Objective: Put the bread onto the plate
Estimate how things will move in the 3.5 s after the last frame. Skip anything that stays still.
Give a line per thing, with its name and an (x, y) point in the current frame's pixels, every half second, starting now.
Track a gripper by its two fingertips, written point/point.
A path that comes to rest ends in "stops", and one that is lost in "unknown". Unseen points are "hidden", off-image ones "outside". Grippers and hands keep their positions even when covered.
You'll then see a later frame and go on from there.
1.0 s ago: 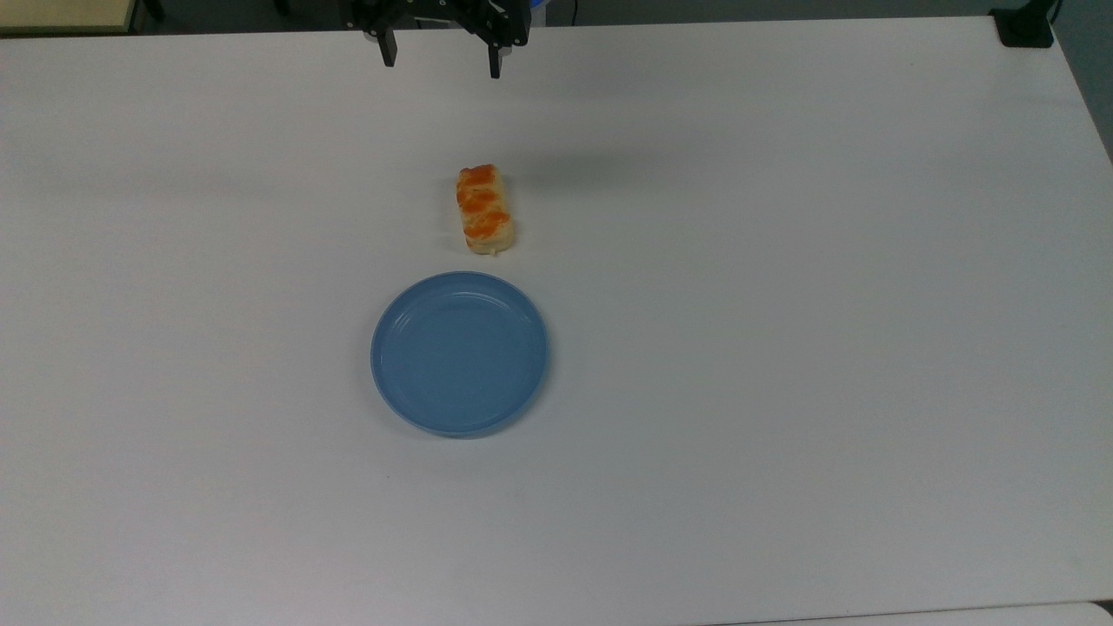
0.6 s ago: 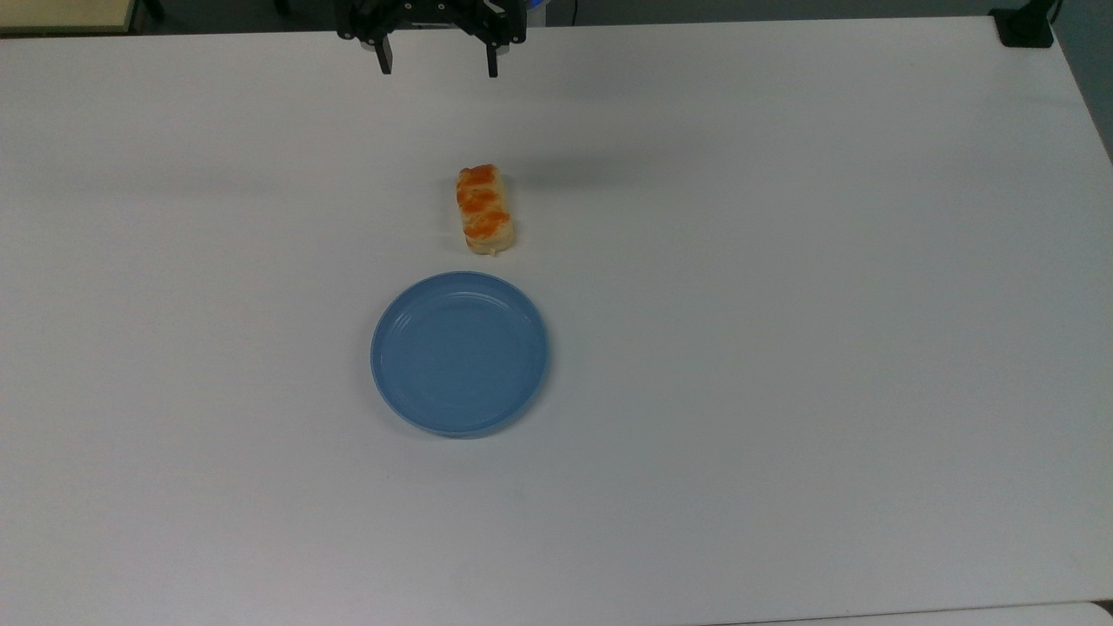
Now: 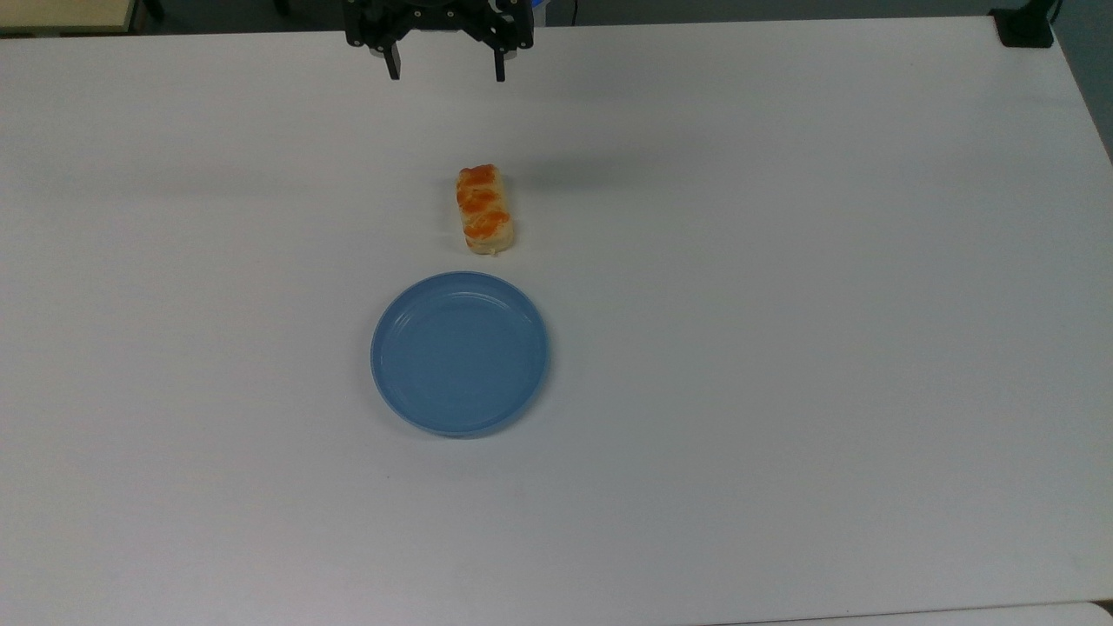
bread: (483, 210) (483, 210) (483, 210) (483, 210) (475, 208) (438, 251) (439, 338) (457, 369)
robot gripper: (395, 78)/(501, 80) (413, 101)/(513, 103) (433, 171)/(518, 169) (451, 213)/(517, 210) (451, 211)/(496, 209) (417, 252)/(458, 250) (415, 335)/(463, 334) (426, 362)/(490, 362)

